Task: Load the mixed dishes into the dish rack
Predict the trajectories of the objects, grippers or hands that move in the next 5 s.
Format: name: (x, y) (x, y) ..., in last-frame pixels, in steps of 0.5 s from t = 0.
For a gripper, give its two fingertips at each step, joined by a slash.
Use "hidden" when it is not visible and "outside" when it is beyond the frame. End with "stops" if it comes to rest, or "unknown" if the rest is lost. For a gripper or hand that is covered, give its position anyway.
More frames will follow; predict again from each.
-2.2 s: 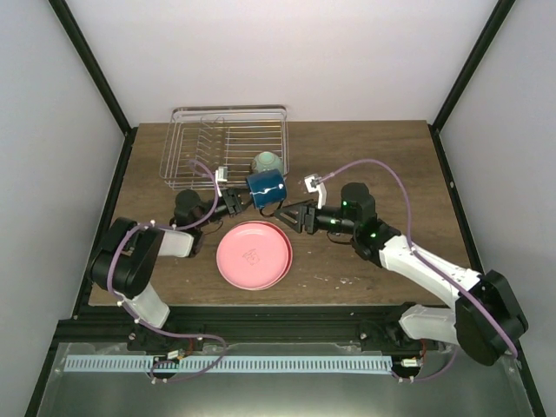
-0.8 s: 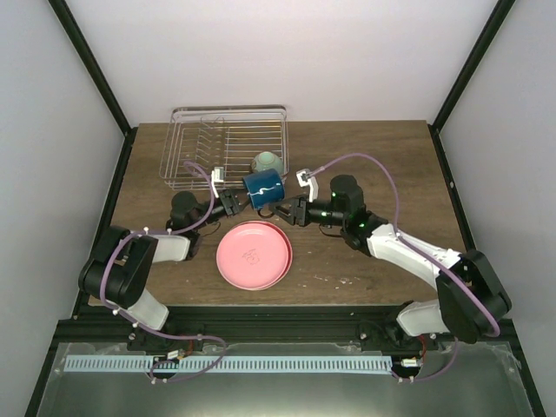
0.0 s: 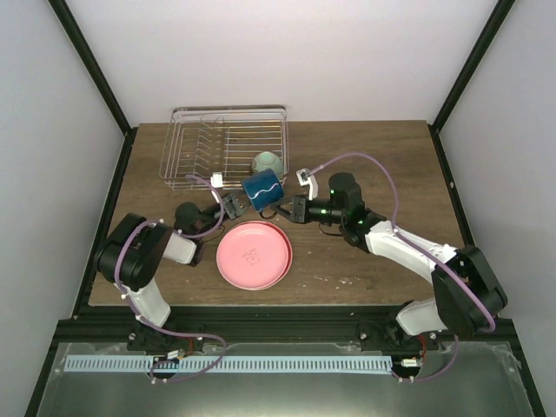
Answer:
dark blue mug: (263, 190) (259, 192) (262, 188) (272, 174) (276, 154) (268, 137) (258, 124) (259, 125) (263, 130) (264, 135) (264, 137)
robot's left gripper: (257, 191)/(258, 190) (260, 197)/(262, 196) (260, 202)/(264, 201) (251, 205)/(260, 203) (230, 185)/(251, 184) (183, 186)/(215, 183) (175, 194)/(208, 190) (176, 196)/(209, 192) (182, 200)/(213, 197) (183, 201)/(215, 198) (189, 215)/(219, 212)
robot's right gripper: (271, 206)/(274, 205) (273, 201)/(274, 201) (276, 195)/(278, 195) (283, 184)/(285, 184) (291, 170)/(294, 170) (272, 130)/(274, 130) (266, 133)/(269, 133) (268, 133)/(270, 132) (270, 134)/(273, 132) (268, 134)/(274, 131) (265, 136)/(286, 126)

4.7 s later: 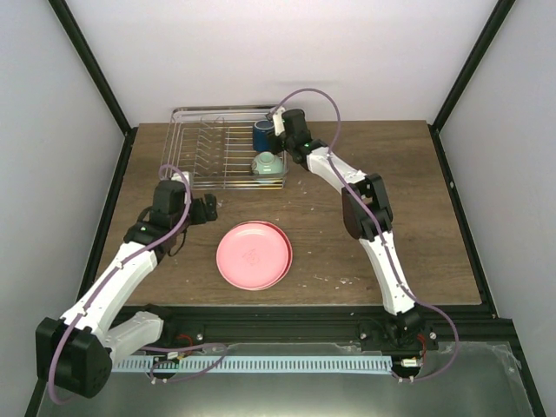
pink plate: (252, 256) (252, 256) (252, 256) (252, 256) (252, 256) (250, 260) (255, 260) (264, 241) (267, 239) (267, 231) (268, 236)
robot's left gripper: (184, 202)/(215, 199) (197, 223)/(228, 223) (195, 235)/(226, 234) (194, 238)/(225, 238) (195, 238)/(226, 238) (195, 240)/(226, 239) (195, 240)/(226, 239) (209, 222)/(239, 226) (218, 219)/(246, 225) (238, 220)/(257, 229) (248, 227)/(250, 228)
robot's right gripper: (266, 135)/(278, 130) (269, 130)/(292, 120) (284, 176)/(307, 168) (282, 238)/(302, 230) (280, 252)/(296, 247) (279, 256)/(284, 254) (283, 248)/(285, 247) (293, 224)/(294, 224) (300, 222)/(301, 222) (298, 216)/(299, 216) (298, 218)/(299, 217)

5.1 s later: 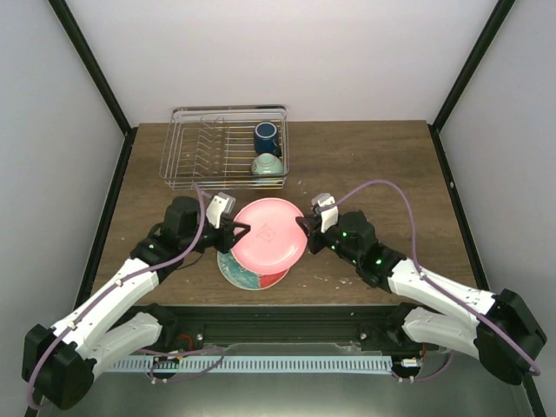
pink plate: (268, 236) (260, 224) (239, 172) (220, 131) (195, 107) (193, 116) (195, 130) (199, 136) (200, 136) stops
robot's left gripper: (248, 227)/(250, 228) (237, 220)/(240, 221) (217, 153)/(221, 155) (209, 110)/(212, 114) (192, 90)/(193, 94) (203, 107)/(203, 111) (206, 122)/(206, 125) (211, 129)/(210, 132) (213, 112)/(208, 137) (223, 109)/(221, 137) (216, 135)/(243, 158)
robot's right gripper: (298, 218)/(300, 217) (296, 221)/(312, 211) (301, 228)/(319, 216) (301, 234)/(319, 222) (293, 239)/(310, 227) (295, 232)/(312, 221) (298, 230)/(316, 220) (301, 229)/(318, 220) (300, 233)/(317, 223) (298, 232)/(319, 221) (298, 218)/(318, 209)

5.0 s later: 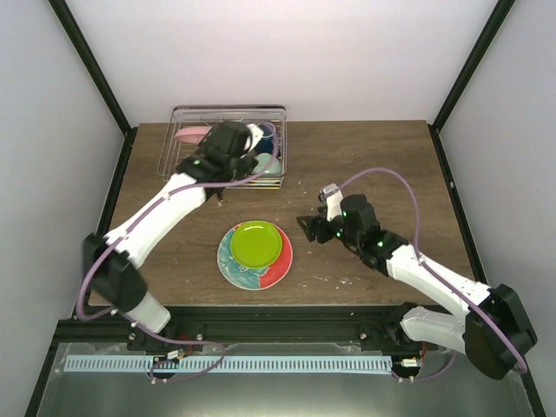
small lime green plate: (256, 244) (256, 244) (256, 244) (256, 244) (258, 244) (266, 247) (278, 254) (274, 253) (254, 216) (220, 178) (213, 145)
robot's left gripper: (217, 134)/(243, 157) (203, 235)/(233, 243) (215, 245)/(244, 246) (223, 252)/(250, 247) (230, 254)/(255, 248) (242, 249)/(263, 244) (255, 252)/(260, 250) (254, 256)/(254, 256) (232, 212)/(233, 212) (196, 171)/(196, 171) (199, 135)/(199, 135)
robot's right gripper: (298, 219)/(319, 209) (287, 232)/(306, 226) (281, 239)/(301, 234) (288, 236)/(309, 230) (290, 235)/(311, 230) (287, 239)/(314, 232) (288, 239)/(315, 233) (289, 239)/(317, 233) (287, 230)/(315, 224) (296, 236)/(325, 230) (296, 243)/(325, 236)

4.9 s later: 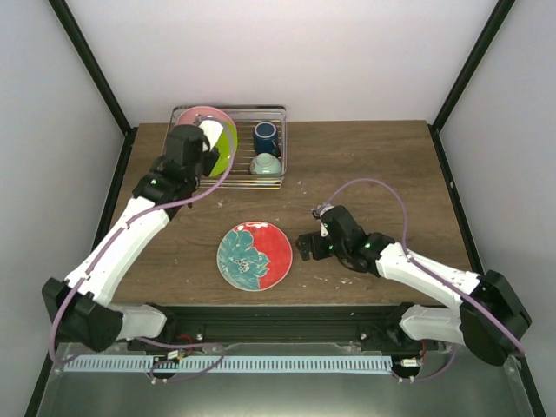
small lime green plate: (215, 148) (201, 135) (197, 127) (204, 136) (206, 140) (207, 145) stops
robot's left gripper: (198, 137)/(199, 137) (201, 121)/(201, 121) (210, 122)/(210, 122) (222, 134)/(222, 134) (222, 136)/(222, 136) (223, 136)/(220, 140) (228, 125)/(215, 146) (225, 100)/(243, 127) (210, 208)/(242, 216) (201, 238)/(231, 235) (209, 257)/(237, 250)
robot's right gripper: (296, 243)/(325, 236) (300, 241)/(328, 235) (301, 240)/(329, 234) (301, 243)/(328, 237) (302, 242)/(329, 236) (302, 245)/(329, 238) (302, 244)/(328, 238) (303, 243)/(330, 237) (299, 240)/(319, 235) (283, 244)/(301, 239) (280, 245)/(295, 241)

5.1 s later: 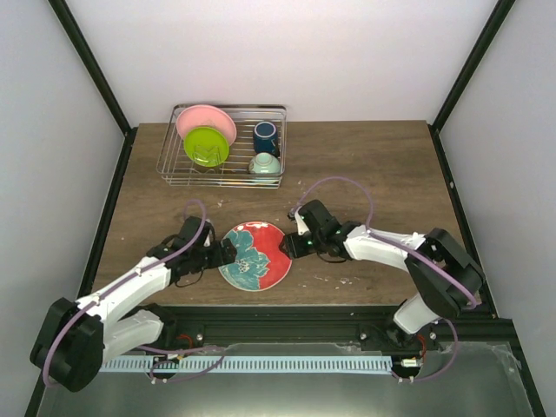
red and teal floral plate: (255, 256) (254, 257) (251, 259) (250, 259) (250, 257) (252, 258) (257, 258) (252, 249) (238, 230) (219, 189) (206, 178)
robot's left gripper: (211, 258)/(237, 252) (214, 259)/(237, 253) (216, 258)/(234, 254) (218, 265)/(230, 262) (222, 261)/(228, 259) (219, 260)/(223, 259) (228, 252)/(228, 252) (231, 251)/(232, 251) (212, 219)/(214, 220) (201, 181)/(202, 182) (195, 163)/(195, 165)
robot's right gripper: (280, 248)/(294, 244) (283, 248)/(288, 246) (281, 246)/(283, 245) (277, 244)/(280, 243) (279, 242)/(281, 241) (276, 245)/(278, 244) (276, 251)/(287, 248) (280, 240)/(294, 235) (292, 244)/(308, 239) (296, 247)/(313, 243) (296, 247)/(312, 243)

